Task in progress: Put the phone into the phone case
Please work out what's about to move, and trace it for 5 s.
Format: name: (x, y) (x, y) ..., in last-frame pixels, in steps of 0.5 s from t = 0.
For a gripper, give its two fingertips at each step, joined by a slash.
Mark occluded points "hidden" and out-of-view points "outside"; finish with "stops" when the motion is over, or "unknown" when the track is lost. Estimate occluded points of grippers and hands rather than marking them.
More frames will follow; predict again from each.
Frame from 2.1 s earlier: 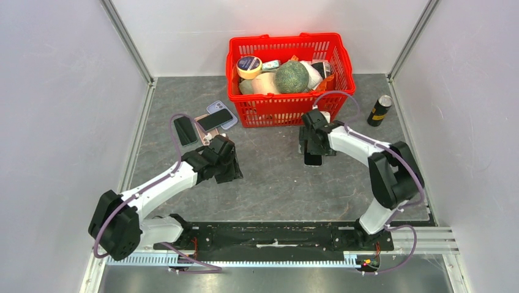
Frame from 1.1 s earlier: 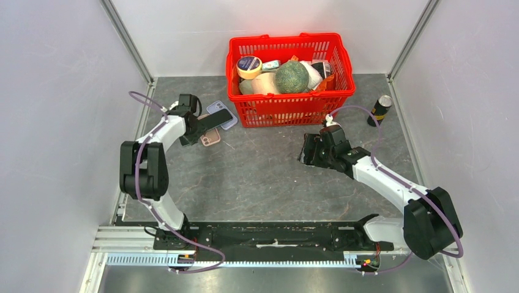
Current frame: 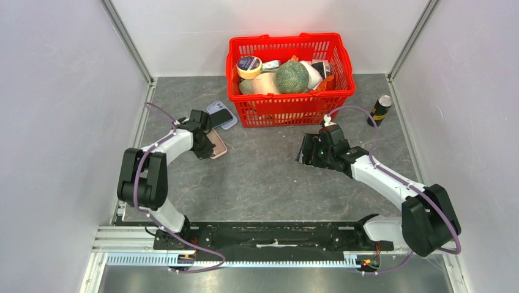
pink phone case: (213, 142) (242, 166) (267, 180) (274, 181) stops
robot's left gripper: (210, 155)/(210, 155) (235, 180)/(235, 180) (261, 194)/(261, 194) (261, 193)/(271, 192) (230, 163)/(244, 156) (200, 142)/(209, 132) (199, 133)/(205, 123) (200, 130)/(206, 120) (195, 129)/(202, 120) (195, 107)/(199, 103) (204, 116)/(207, 114)

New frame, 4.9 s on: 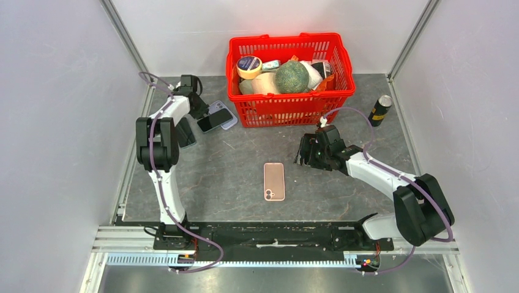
robot's left gripper: (204, 116)/(206, 114) (207, 124)/(209, 122) (201, 116)/(202, 114) (201, 110)/(202, 109) (205, 121)/(206, 121) (214, 141)/(217, 139) (207, 133)/(220, 126) (212, 125)/(229, 120) (214, 127)/(231, 122) (214, 127)/(228, 123) (216, 140)/(220, 139)

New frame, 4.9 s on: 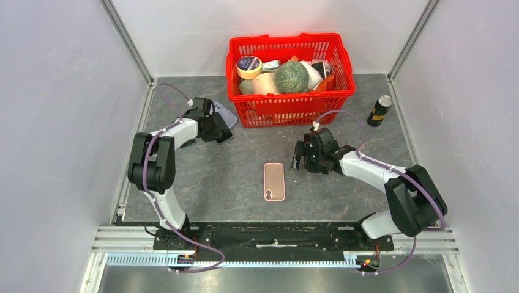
black phone with teal edge: (219, 128) (218, 129) (218, 129) (218, 130) (217, 130) (215, 137) (220, 152) (228, 166) (229, 170) stops
robot's left gripper: (216, 138)/(220, 136) (211, 146)/(223, 139) (210, 134)/(226, 125) (213, 136)/(229, 129) (212, 137)/(227, 131) (210, 145)/(225, 139) (216, 162)/(230, 154) (226, 177)/(239, 169) (227, 180)/(240, 172) stops
robot's right gripper: (291, 167)/(310, 170) (291, 168)/(310, 170) (291, 167)/(309, 170) (290, 167)/(309, 170) (291, 167)/(309, 170) (290, 167)/(309, 170) (286, 169)/(304, 171) (263, 160)/(279, 163) (241, 166)/(254, 167) (235, 169)/(246, 170) (231, 170)/(235, 170)

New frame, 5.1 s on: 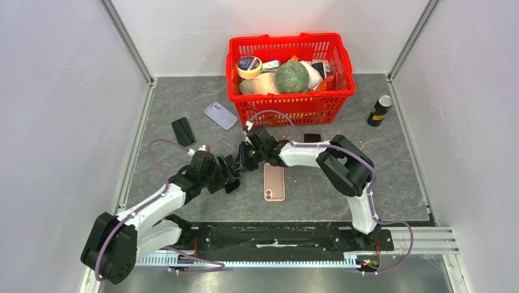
pink phone case: (274, 181) (274, 181) (274, 181) (274, 181) (274, 181) (276, 181) (278, 181) (281, 181) (287, 181) (289, 181) (282, 180)
black phone with teal edge: (230, 174) (234, 176) (257, 165) (278, 171) (280, 176) (277, 179) (277, 179) (281, 181) (287, 181) (289, 181) (282, 180)
robot's left gripper: (226, 184)/(239, 175) (229, 186)/(242, 178) (243, 169)/(256, 165) (249, 169)/(252, 168) (260, 181)/(260, 181) (265, 185)/(265, 185) (267, 186)/(267, 186) (268, 186)/(268, 186) (269, 187)/(269, 187) (273, 188)/(273, 188) (274, 189)/(274, 189)
robot's right gripper: (232, 171)/(233, 171) (236, 172)/(236, 172) (260, 162)/(260, 162) (282, 167)/(282, 167) (283, 173)/(283, 173) (281, 176)/(281, 176) (278, 176)/(278, 176) (279, 177)/(288, 179) (283, 178)/(299, 180) (290, 181)/(306, 183) (284, 184)/(298, 186)

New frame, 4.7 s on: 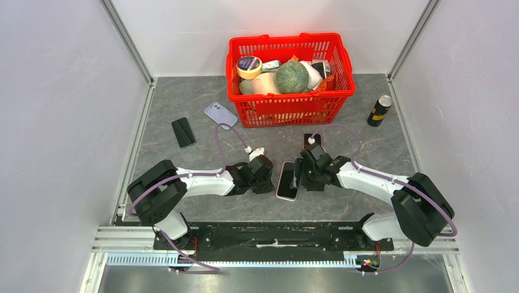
pink phone case: (289, 181) (277, 180) stops
black phone with teal edge: (289, 181) (277, 180) stops
robot's left gripper: (274, 188)/(274, 188) (269, 192)/(269, 192) (267, 193)/(267, 193) (267, 193)/(267, 193) (267, 193)/(267, 193) (267, 192)/(267, 192) (267, 190)/(267, 190) (267, 189)/(267, 189) (265, 188)/(265, 188) stops
robot's right gripper: (292, 186)/(307, 188) (274, 180)/(286, 181) (278, 185)/(292, 185) (284, 188)/(289, 188) (286, 188)/(286, 188) (286, 189)/(286, 189) (284, 185)/(284, 185) (282, 183)/(284, 182) (282, 189)/(288, 188) (286, 189)/(286, 189) (287, 191)/(287, 191)

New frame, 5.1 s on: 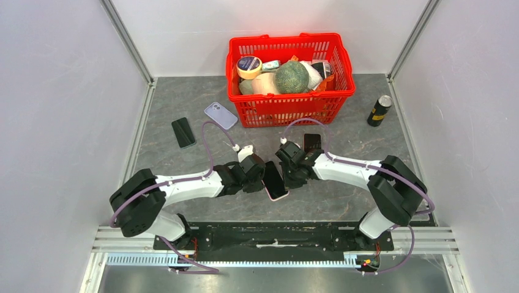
pink phone case: (274, 180) (272, 180) (272, 180) (272, 180) (272, 180) (270, 181) (267, 181) (264, 182) stops
black phone with teal edge: (274, 180) (272, 180) (272, 180) (272, 180) (272, 180) (270, 181) (267, 181) (264, 182) stops
robot's left gripper: (263, 185)/(263, 185) (257, 181)/(257, 181) (256, 175)/(256, 175) (253, 175)/(256, 174) (253, 168)/(257, 167) (256, 165)/(258, 165) (253, 167)/(256, 166) (248, 176)/(253, 174) (250, 181)/(256, 180) (253, 182)/(257, 181) (246, 175)/(254, 173)
robot's right gripper: (287, 191)/(287, 191) (275, 195)/(278, 195) (281, 177)/(296, 178) (275, 180)/(289, 181) (270, 176)/(283, 177) (267, 171)/(278, 171) (270, 171)/(277, 171) (264, 172)/(271, 172) (267, 181)/(277, 181) (268, 184)/(273, 183) (265, 190)/(285, 187)

